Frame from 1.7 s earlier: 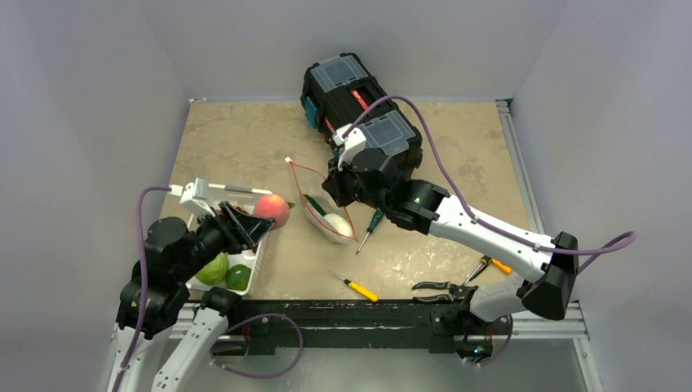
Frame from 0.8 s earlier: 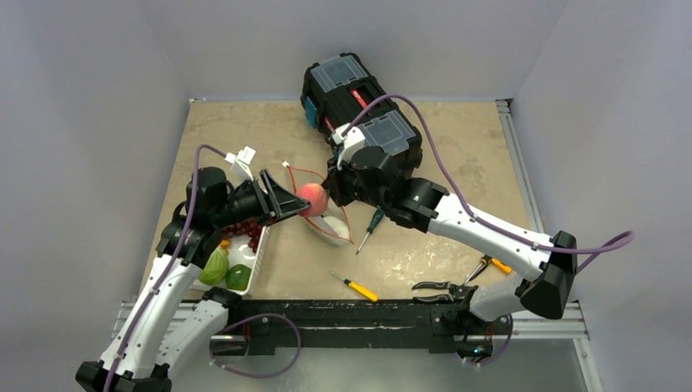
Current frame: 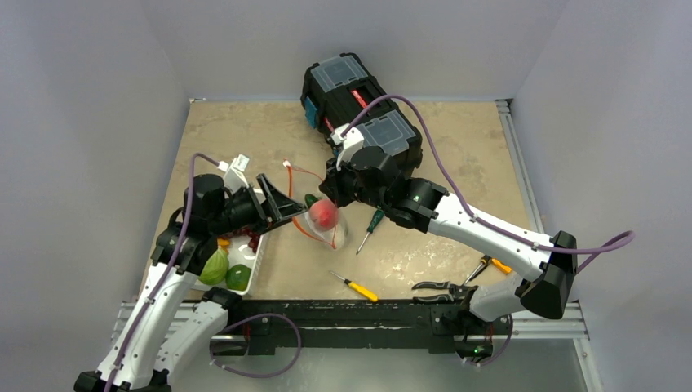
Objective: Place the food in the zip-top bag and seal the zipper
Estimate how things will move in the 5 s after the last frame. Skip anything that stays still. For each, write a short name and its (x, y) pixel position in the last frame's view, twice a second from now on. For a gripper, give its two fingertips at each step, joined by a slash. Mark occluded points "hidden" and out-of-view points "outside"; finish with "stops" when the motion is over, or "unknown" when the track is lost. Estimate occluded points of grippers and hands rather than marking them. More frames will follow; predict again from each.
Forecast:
bunch of red grapes: (239, 227) (239, 227) (239, 227) (239, 227) (239, 227) (240, 227) (241, 227) (241, 227) (237, 214) (247, 200) (263, 196)
robot's left gripper: (291, 218)/(305, 208) (277, 220)/(294, 213) (222, 235)/(249, 223) (206, 229)/(240, 212) (211, 234)/(236, 210) (219, 241)/(241, 216) (229, 238)/(245, 220) (234, 231)/(239, 225) (231, 217)/(234, 214) (240, 200)/(244, 199) (256, 209)/(260, 209)

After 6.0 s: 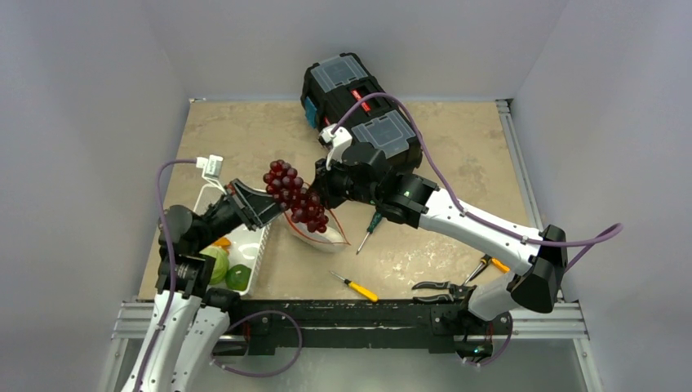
bunch of red grapes: (295, 195) (303, 207) (303, 215) (300, 220) (296, 228) (294, 235) (298, 233) (306, 234) stops
clear zip-top bag with orange zipper: (316, 217) (324, 221) (326, 221) (313, 220) (303, 224) (301, 227) (300, 226) (299, 229) (301, 228) (302, 226) (307, 225)
white oval vegetable: (328, 235) (334, 239) (332, 237) (321, 235) (314, 237) (311, 242) (309, 246) (306, 260) (307, 259) (308, 258) (316, 253)
dark green cucumber: hidden (348, 231) (347, 227) (332, 224) (321, 223) (317, 226) (313, 234) (306, 262) (306, 258) (307, 253) (310, 237)
robot's left gripper: (292, 197)/(293, 198) (303, 214)/(305, 213) (302, 221)/(304, 220) (298, 222)/(301, 221) (279, 224)/(294, 223) (259, 239)/(278, 240) (278, 253)/(282, 253) (285, 228)/(286, 228) (292, 236)/(292, 235) (295, 238)/(295, 238) (274, 221)/(286, 221)
robot's right gripper: (307, 192)/(309, 191) (309, 193)/(310, 192) (307, 193)/(308, 193) (291, 192)/(293, 191) (283, 197)/(284, 196) (285, 199)/(286, 198) (287, 198)/(288, 197) (304, 186)/(306, 186) (310, 189)/(311, 188) stops

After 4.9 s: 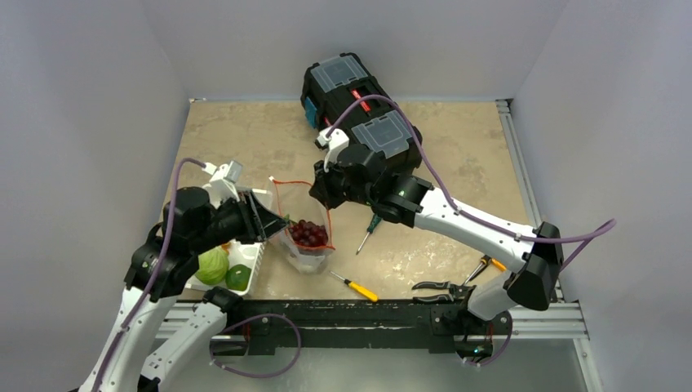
pink peach: (296, 236) (304, 221) stops
garlic bulb: hidden hidden (238, 208) (238, 208) (238, 208) (238, 208) (237, 207) (235, 205) (245, 207) (257, 210) (254, 211)
clear zip-top bag with orange zipper: (304, 225) (313, 222) stops
white oval vegetable: (308, 257) (327, 244) stops
dark green cucumber: (307, 249) (316, 217) (321, 212) (321, 213) (321, 211) (320, 214) stops
robot's left gripper: (282, 222)/(289, 221) (224, 215)/(253, 213) (211, 200)/(239, 193) (222, 207)/(243, 200) (226, 211)/(247, 205) (230, 213)/(246, 208) (232, 215)/(244, 211) (232, 214)/(240, 212) (237, 200)/(242, 199) (232, 207)/(255, 203) (239, 214)/(261, 210)

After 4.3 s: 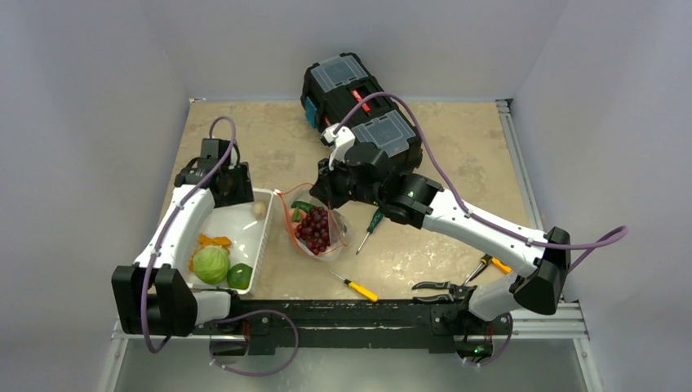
garlic bulb: (258, 209) (254, 211) (254, 211) (251, 212) (248, 204) (249, 178) (278, 180) (291, 207) (303, 233) stops
robot's left gripper: (231, 203)/(249, 200) (239, 215)/(263, 210) (240, 214)/(262, 210) (245, 215)/(259, 213) (244, 209)/(256, 206) (242, 188)/(254, 186) (274, 183)/(283, 189) (300, 203)/(307, 211) (287, 197)/(301, 209) (270, 189)/(288, 200) (185, 193)/(217, 184)

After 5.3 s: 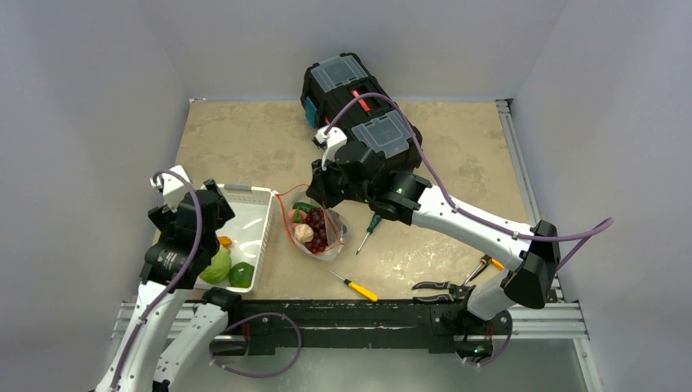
green cabbage: (213, 263) (213, 263) (213, 263) (215, 262) (224, 245) (258, 222) (288, 217) (301, 223) (300, 213) (300, 222) (301, 226)
robot's left gripper: (180, 221)/(215, 202) (188, 262)/(217, 235) (195, 276)/(218, 245) (205, 274)/(222, 250) (212, 257)/(223, 243) (251, 225)/(264, 219) (274, 214)/(283, 219) (288, 221)/(300, 225) (286, 210)/(300, 210) (273, 206)/(302, 204) (274, 238)/(287, 237)

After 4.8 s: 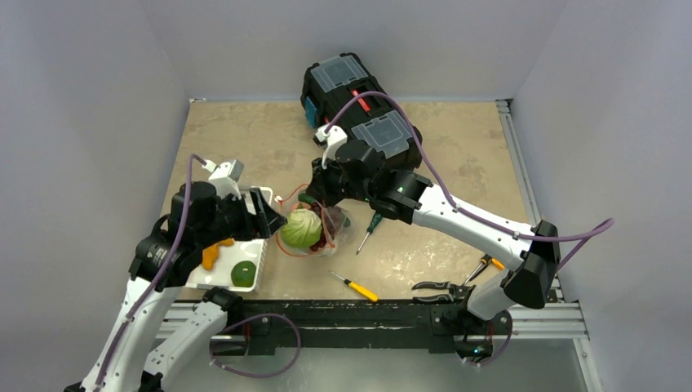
green cabbage: (301, 228) (301, 222) (302, 215) stops
robot's left gripper: (264, 220)/(286, 219) (290, 251)/(297, 249) (294, 231)/(294, 231) (289, 243)/(290, 243) (249, 237)/(272, 235) (190, 229)/(230, 217) (188, 245)/(219, 223) (197, 266)/(219, 239) (194, 273)/(207, 242) (197, 272)/(204, 245) (199, 263)/(202, 250)

